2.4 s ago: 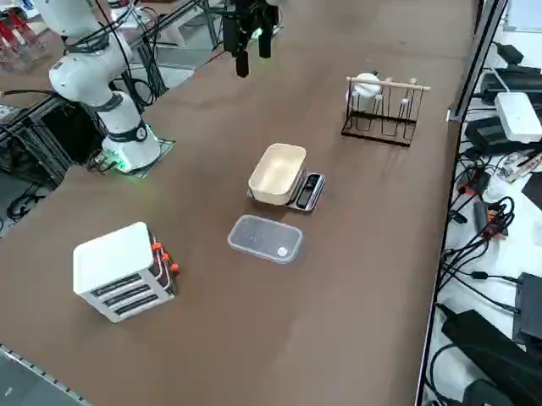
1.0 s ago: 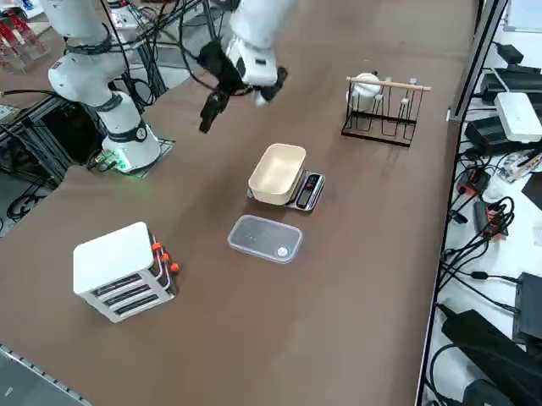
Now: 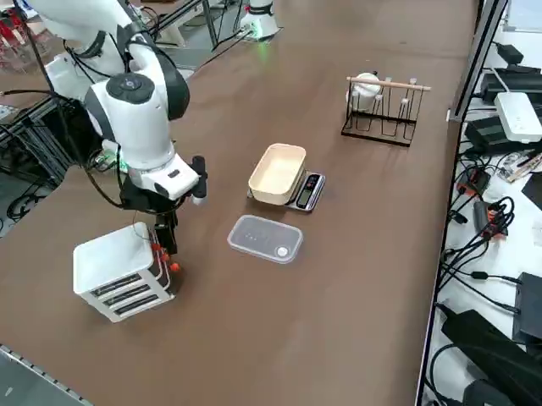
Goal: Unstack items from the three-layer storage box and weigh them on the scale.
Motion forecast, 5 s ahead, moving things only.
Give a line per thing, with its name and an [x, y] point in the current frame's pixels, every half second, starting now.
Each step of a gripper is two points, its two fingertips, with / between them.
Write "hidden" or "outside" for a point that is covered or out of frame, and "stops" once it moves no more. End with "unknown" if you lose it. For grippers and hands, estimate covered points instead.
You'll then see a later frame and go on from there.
gripper: [172, 253]/[173, 225] [172, 251]/[170, 232] [169, 256]/[166, 239] [163, 254]/[160, 238] [160, 253]/[158, 237] [160, 254]/[158, 238] [158, 255]/[156, 240] [158, 255]/[156, 241] [158, 253]/[157, 247] stops

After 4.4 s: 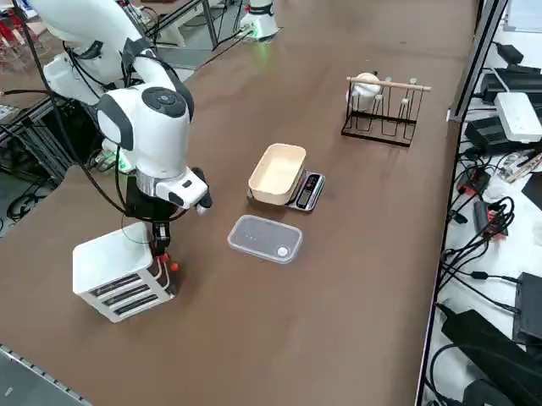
translucent top drawer with orange knob: [130, 256] [130, 256] [151, 248] [173, 239] [175, 238] stops
gripper: [158, 252]/[157, 248] [158, 251]/[158, 248] [179, 243]/[178, 239] [209, 232]/[208, 229] [210, 231]/[208, 225] [214, 224]/[209, 200] [185, 213]/[182, 189] [183, 238]/[180, 220] [187, 247]/[184, 228] [188, 250]/[185, 231] [185, 250]/[183, 233]

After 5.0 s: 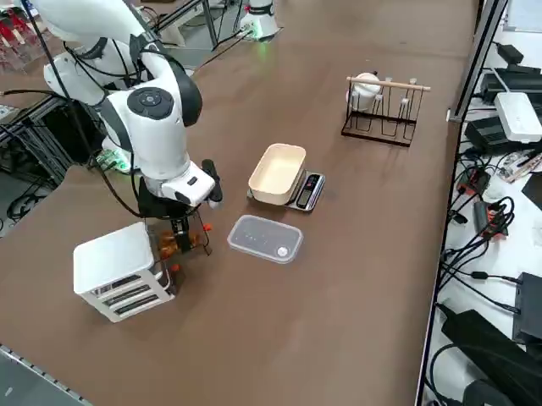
translucent top drawer with orange knob: [179, 237] [179, 237] [179, 237] [179, 237] [179, 237] [179, 237] [179, 237] [179, 237] [161, 244] [143, 251] [130, 256]
brown toy roast chicken: [179, 242] [192, 208] [206, 173] [230, 175] [254, 176] [278, 178] stops
gripper: [185, 250]/[183, 233] [176, 229]/[175, 217] [214, 180]/[213, 168] [267, 161]/[270, 150] [275, 172]/[282, 153] [257, 176]/[261, 154] [229, 191]/[229, 189] [219, 216]/[219, 216] [198, 228]/[198, 227] [169, 237]/[169, 236] [157, 240]/[157, 239]

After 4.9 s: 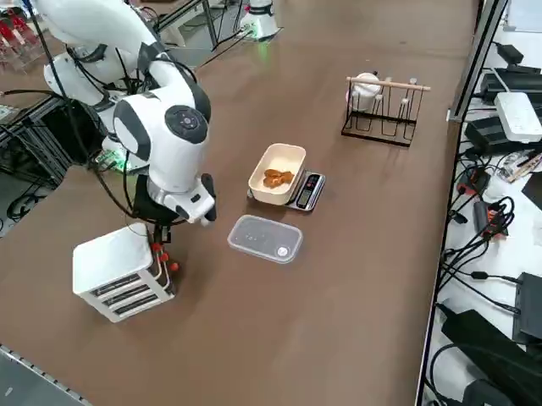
translucent middle drawer with orange knob: [138, 267] [138, 267] [138, 267] [138, 267] [138, 267] [138, 267] [138, 267] [138, 267] [140, 267] [146, 264] [174, 251]
beige toy garlic bulb: hidden hidden hidden hidden hidden hidden hidden hidden hidden [157, 261] [184, 250]
gripper: [157, 240]/[157, 240] [157, 238]/[157, 237] [184, 239]/[182, 219] [182, 261]/[179, 241] [168, 267]/[166, 249] [167, 268]/[165, 250] [167, 268]/[165, 252] [166, 263]/[166, 259] [167, 263]/[166, 259] [175, 259]/[174, 256] [203, 245]/[202, 241]

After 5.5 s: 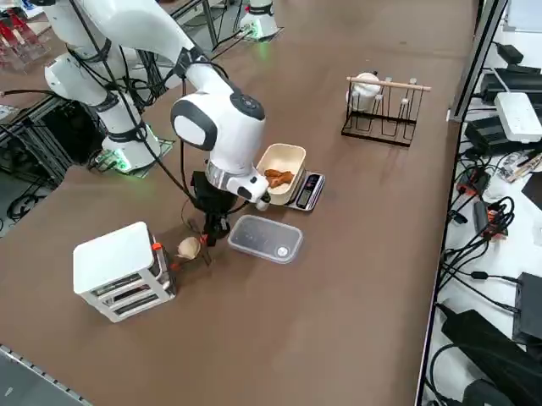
beige toy garlic bulb: [189, 248] [189, 248] [189, 248] [189, 248] [189, 248] [189, 247] [188, 246] [188, 245] [180, 231] [196, 203] [237, 174]
gripper: [210, 243]/[208, 236] [212, 233]/[207, 205] [189, 239]/[187, 217] [179, 255]/[178, 232] [185, 259]/[183, 238] [186, 264]/[185, 242] [189, 262]/[187, 244] [185, 256]/[184, 238] [173, 246]/[174, 227] [189, 215]/[190, 198] [234, 181]/[236, 165]

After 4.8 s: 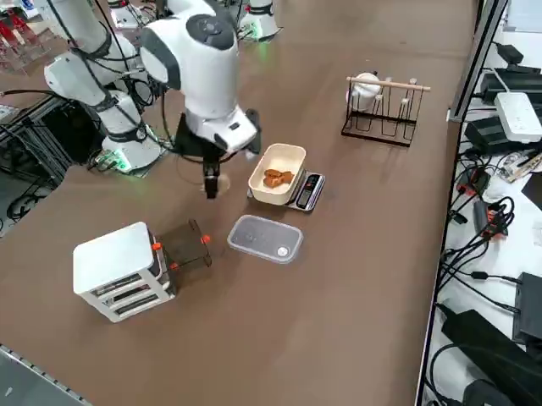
translucent middle drawer with orange knob: [180, 249] [180, 249] [180, 249] [180, 249] [180, 249] [177, 250] [167, 254] [157, 259] [145, 264] [138, 267] [138, 267]
beige toy garlic bulb: [217, 184] [257, 165] [272, 173] [278, 186] stops
gripper: [213, 195]/[213, 179] [252, 173]/[256, 157] [267, 178]/[275, 160] [258, 178]/[270, 153] [232, 201]/[233, 180] [215, 216]/[215, 214] [203, 230]/[203, 229] [184, 244]/[184, 242] [167, 248]/[167, 246] [164, 250]/[163, 248] [186, 249]/[184, 236]

